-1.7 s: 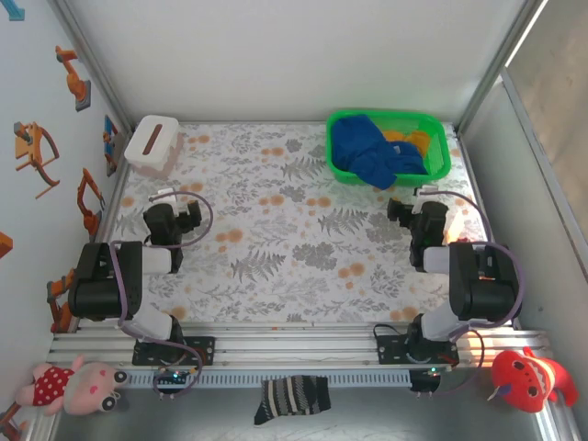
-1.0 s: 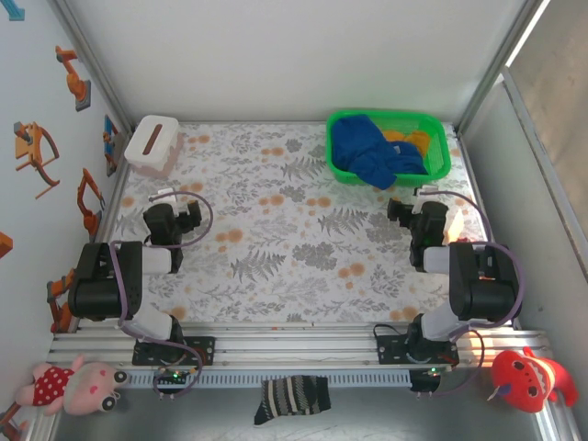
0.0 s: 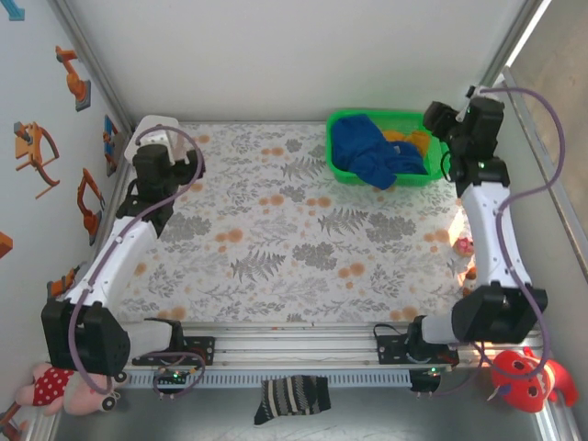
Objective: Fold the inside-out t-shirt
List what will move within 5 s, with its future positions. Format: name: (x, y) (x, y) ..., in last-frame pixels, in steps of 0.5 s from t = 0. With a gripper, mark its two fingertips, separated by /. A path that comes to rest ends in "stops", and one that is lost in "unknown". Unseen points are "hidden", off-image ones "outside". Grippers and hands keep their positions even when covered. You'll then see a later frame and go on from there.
blue t-shirt: (370, 152) (348, 138) (325, 124) (302, 109) (283, 183) (286, 209) stops
green plastic basket: (388, 148) (388, 148) (388, 148) (388, 148) (388, 148) (394, 147) (421, 147) (439, 148) stops
yellow garment: (395, 149) (393, 149) (391, 149) (390, 149) (390, 149) (394, 148) (417, 148) (432, 151) stops
robot's left gripper: (158, 160)/(193, 154) (206, 182)/(238, 181) (218, 187)/(250, 187) (190, 176)/(224, 169) (180, 184)/(214, 175) (190, 192)/(223, 184) (193, 192)/(226, 184) (193, 192)/(226, 184) (195, 210)/(227, 202) (204, 248)/(234, 238) (224, 249)/(248, 242)
robot's right gripper: (435, 109)/(458, 121) (368, 142)/(387, 151) (364, 129)/(364, 129) (332, 84)/(333, 84) (289, 168)/(303, 172) (295, 160)/(310, 164) (335, 155)/(349, 162) (351, 152)/(365, 160) (325, 158)/(340, 164) (275, 195)/(290, 195) (282, 201)/(287, 201)

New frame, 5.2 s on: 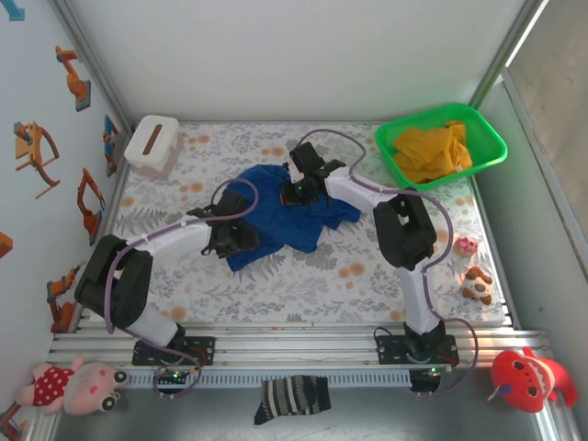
blue t-shirt: (286, 209) (290, 180) (287, 164) (279, 170) (277, 187) (283, 195) (284, 193) (285, 190) (273, 181) (280, 182) (280, 203)
robot's left gripper: (234, 248)/(252, 244) (236, 210)/(236, 210) (186, 142)/(186, 142) (181, 106)/(181, 106) (217, 130)/(240, 115) (231, 215)/(259, 203) (249, 241)/(275, 231) (265, 237)/(268, 236) (209, 162)/(209, 162) (200, 153)/(205, 151) (195, 204)/(219, 191)
robot's right gripper: (285, 201)/(285, 201) (308, 166)/(308, 166) (353, 104)/(353, 104) (352, 105)/(352, 105) (345, 153)/(354, 158) (344, 178)/(358, 184) (334, 198)/(348, 203) (333, 197)/(333, 197) (356, 134)/(356, 134) (369, 138)/(369, 138) (355, 175)/(370, 180)

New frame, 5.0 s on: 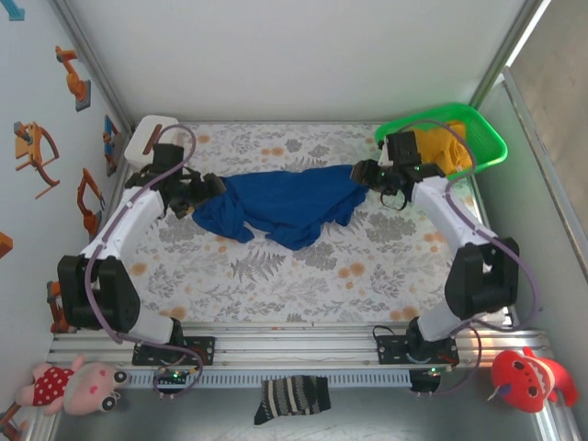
blue t-shirt: (280, 203) (281, 203) (281, 198) (273, 171) (268, 153) (269, 142) (275, 128) (282, 115) (287, 114) (285, 163) (284, 186)
robot's left gripper: (195, 205)/(219, 192) (213, 234)/(236, 223) (220, 233)/(237, 225) (207, 185)/(207, 185) (156, 120)/(156, 120) (138, 92)/(138, 92) (161, 100)/(161, 100) (142, 29)/(142, 29) (196, 167)/(196, 167) (225, 233)/(225, 233) (209, 261)/(230, 247)
robot's right gripper: (355, 176)/(369, 181) (314, 232)/(331, 234) (300, 238)/(316, 241) (311, 197)/(311, 197) (371, 89)/(371, 89) (401, 69)/(401, 69) (376, 60)/(376, 61) (360, 26)/(361, 26) (355, 147)/(355, 147) (357, 218)/(357, 218) (381, 234)/(381, 234)

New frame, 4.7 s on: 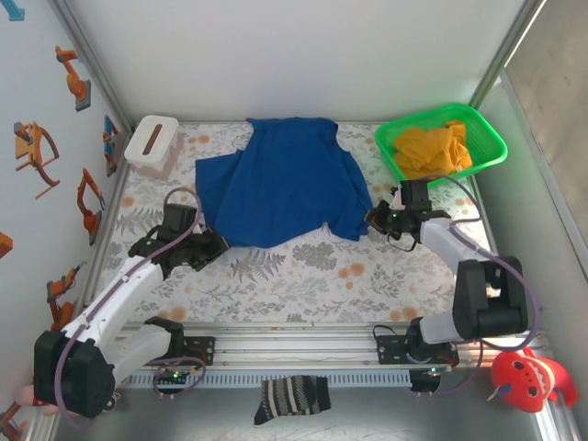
blue t-shirt: (284, 183) (285, 189) (285, 195) (286, 200) (280, 200) (262, 202) (264, 203) (262, 203) (266, 202) (279, 202) (289, 202)
robot's left gripper: (224, 247)/(224, 247) (199, 235)/(223, 219) (204, 180)/(228, 169) (221, 182)/(241, 170) (196, 186)/(212, 169) (182, 231)/(195, 210) (203, 226)/(222, 205) (203, 213)/(224, 197) (204, 230)/(224, 213) (226, 248)/(245, 231) (215, 223)/(238, 207)
robot's right gripper: (367, 220)/(367, 220) (388, 240)/(391, 242) (378, 216)/(389, 224) (349, 221)/(357, 226) (355, 225)/(363, 230) (338, 184)/(346, 188) (340, 166)/(349, 170) (315, 192)/(323, 196) (318, 181)/(326, 186) (335, 166)/(343, 171) (347, 176)/(354, 181)

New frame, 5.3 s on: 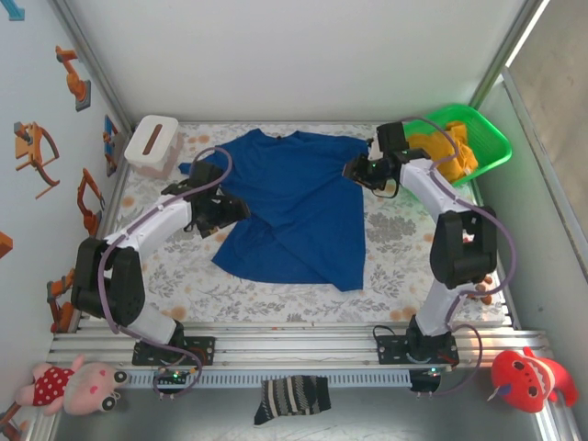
robot's left gripper: (218, 227)/(243, 216) (231, 241)/(253, 236) (245, 250)/(261, 249) (253, 247)/(253, 247) (247, 247)/(247, 247) (216, 249)/(242, 246) (214, 240)/(242, 236) (213, 240)/(241, 236) (228, 240)/(255, 245) (270, 251)/(292, 269) (282, 247)/(291, 256)
robot's right gripper: (346, 175)/(355, 180) (336, 215)/(349, 218) (339, 253)/(354, 255) (336, 250)/(350, 251) (328, 233)/(341, 235) (319, 246)/(334, 244) (311, 292)/(325, 283) (320, 284)/(320, 284) (326, 260)/(326, 260) (323, 250)/(323, 250) (323, 248)/(323, 248)

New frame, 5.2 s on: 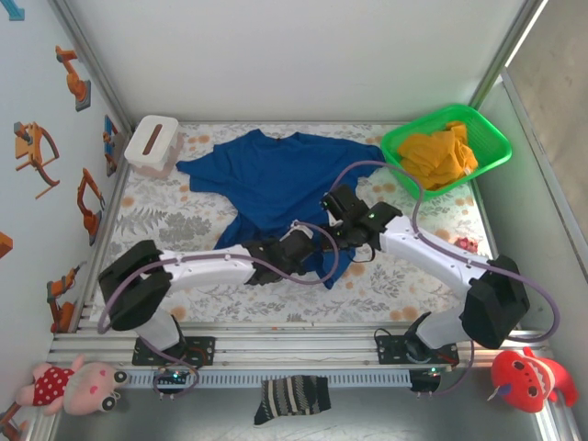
blue t-shirt: (283, 198) (286, 192) (286, 191) (286, 190) (289, 189) (296, 190) (302, 193) (307, 196) (312, 200) stops
robot's left gripper: (285, 246)/(285, 246) (275, 211)/(276, 211) (272, 210)/(272, 211) (269, 212)/(269, 212) (277, 200)/(277, 200) (284, 200)/(284, 200) (301, 204)/(301, 204) (335, 213)/(336, 213) (366, 214)/(366, 215) (378, 206)/(378, 206) (395, 201)/(396, 201)
robot's right gripper: (324, 242)/(324, 242) (323, 236)/(323, 236) (265, 275)/(265, 275) (273, 252)/(274, 252) (280, 249)/(280, 249) (287, 230)/(288, 230) (279, 230)/(279, 230) (291, 208)/(291, 208) (286, 197)/(293, 200) (283, 185)/(299, 194) (276, 177)/(299, 191)

